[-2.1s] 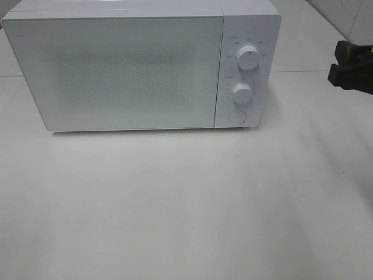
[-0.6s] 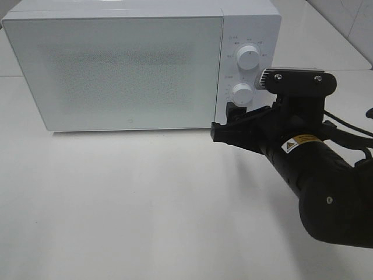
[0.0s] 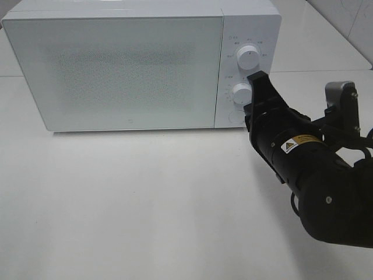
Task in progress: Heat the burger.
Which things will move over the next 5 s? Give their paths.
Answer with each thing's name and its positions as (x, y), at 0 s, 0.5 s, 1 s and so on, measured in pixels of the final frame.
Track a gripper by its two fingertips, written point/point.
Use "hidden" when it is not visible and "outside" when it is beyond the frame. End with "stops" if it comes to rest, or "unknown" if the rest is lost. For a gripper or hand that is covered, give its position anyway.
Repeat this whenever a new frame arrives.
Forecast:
white microwave door: (119, 75) (119, 75) (119, 75) (119, 75) (119, 75) (119, 75) (119, 75) (119, 75) (115, 79) (96, 98) (77, 118)
right gripper: (247, 107)/(248, 113) (245, 122)/(246, 128) (252, 127)/(252, 133) (242, 124)/(242, 129) (235, 120)/(236, 125) (235, 112)/(236, 117) stops

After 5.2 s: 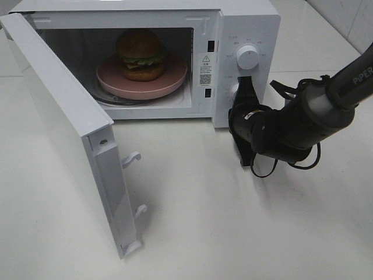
right gripper: (234, 111)/(234, 116) (235, 118)/(236, 122) (236, 124)/(238, 128) (233, 120)/(236, 124) (229, 121)/(233, 124) (242, 125)/(247, 128) (260, 120)/(263, 126) (256, 112)/(259, 127) (241, 102)/(247, 130) (226, 92)/(234, 134) (199, 83)/(206, 122)

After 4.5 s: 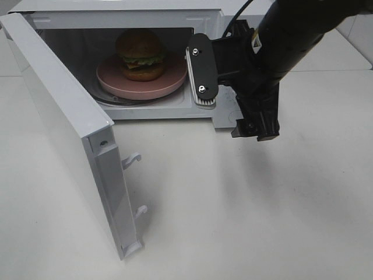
pink plate: (142, 75) (142, 75) (142, 75) (142, 75) (142, 75) (142, 75) (142, 75) (142, 75) (144, 75) (142, 82) (141, 89)
burger: (141, 55) (141, 55) (141, 55) (141, 55) (141, 55) (141, 55) (141, 55) (143, 55) (151, 56) (153, 63) (152, 69)
right gripper: (226, 92)/(234, 134) (199, 83)/(206, 122) (180, 77)/(188, 115) (163, 77)/(169, 115) (157, 79)/(163, 116) (155, 81)/(159, 116) (156, 81)/(160, 116) (158, 83)/(161, 111) (159, 90)/(161, 98) (160, 97)/(161, 104) (166, 105)/(167, 113)

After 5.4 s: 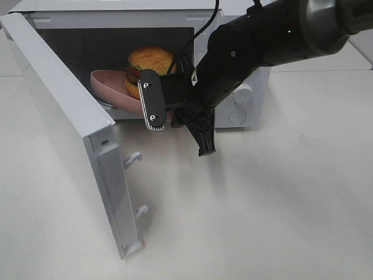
pink plate: (143, 95) (157, 104) (178, 105) (222, 112) (294, 121) (349, 123) (369, 118) hidden hidden hidden hidden
burger: (153, 75) (167, 82) (189, 78) (228, 79) (297, 84) (344, 89) hidden hidden hidden hidden hidden
right gripper: (173, 112)/(174, 121) (191, 120)/(192, 128) (216, 120)/(218, 129) (267, 128)/(269, 137) (337, 139)/(338, 148) (372, 145)/(372, 154) outside (372, 155)/(372, 162) (372, 158)/(372, 165) (372, 173)/(372, 180) (372, 195)/(372, 201)

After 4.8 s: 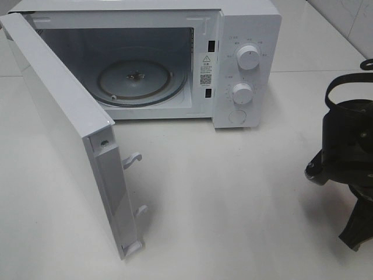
right gripper: (372, 190)/(372, 197) (372, 202)/(372, 208) (372, 194)/(372, 214) (372, 185)/(370, 218) outside outside outside outside outside outside outside

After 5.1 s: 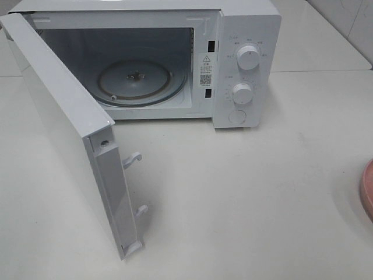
white microwave door: (70, 125) (70, 125) (70, 125) (70, 125) (70, 125) (82, 117) (102, 103) (115, 92) (116, 86) (118, 79) (119, 76)
left gripper: outside outside outside outside outside outside outside (77, 91)/(80, 94) (106, 84)/(109, 87) (135, 77)/(138, 80) (161, 74)/(165, 77)

